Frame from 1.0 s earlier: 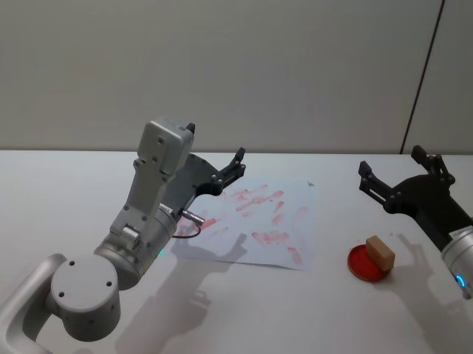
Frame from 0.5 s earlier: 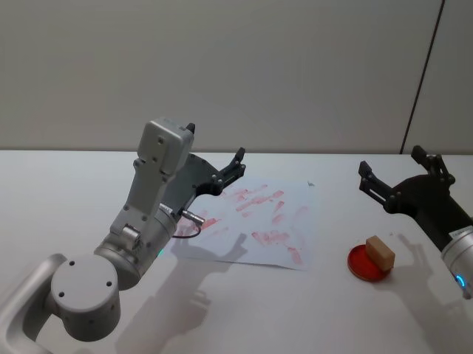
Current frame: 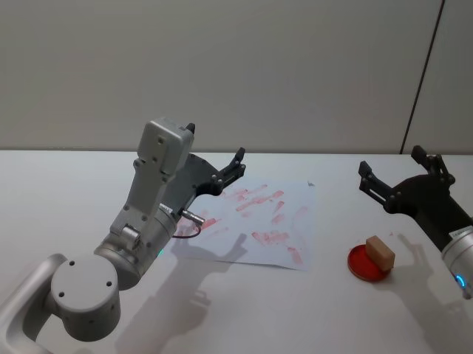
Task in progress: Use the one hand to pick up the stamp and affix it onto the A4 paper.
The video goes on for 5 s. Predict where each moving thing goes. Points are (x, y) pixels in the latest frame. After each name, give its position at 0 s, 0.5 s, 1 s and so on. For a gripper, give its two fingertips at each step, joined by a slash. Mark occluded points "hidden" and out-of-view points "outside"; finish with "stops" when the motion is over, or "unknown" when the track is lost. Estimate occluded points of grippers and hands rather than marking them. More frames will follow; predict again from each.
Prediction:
wooden block stamp: (380, 253) (380, 253) (380, 253) (380, 253) (380, 253) (380, 253) (380, 253) (380, 253) (376, 245) (350, 211) (307, 200)
robot's right gripper: (361, 170)/(410, 154) (363, 171)/(413, 156) (386, 203)/(438, 188) (393, 249)/(443, 232) (375, 265)/(419, 245) (359, 266)/(400, 245) (356, 262)/(390, 244) (363, 256)/(379, 248) (365, 251)/(375, 246) (339, 204)/(349, 199) (289, 197)/(297, 191)

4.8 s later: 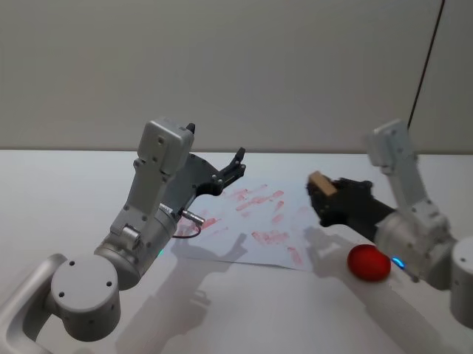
wooden block stamp: (322, 190) (285, 215) (282, 236) (280, 233) (292, 211) (327, 206) (359, 228) (368, 241) (367, 248) (366, 256) (366, 261)
robot's right gripper: (306, 190)/(315, 185) (276, 215)/(284, 209) (273, 248)/(280, 242) (271, 248)/(279, 242) (277, 203)/(286, 198) (316, 207)/(326, 202) (351, 233)/(361, 229) (356, 245)/(365, 240) (360, 257)/(369, 252) (352, 265)/(379, 250) (347, 271)/(386, 248)

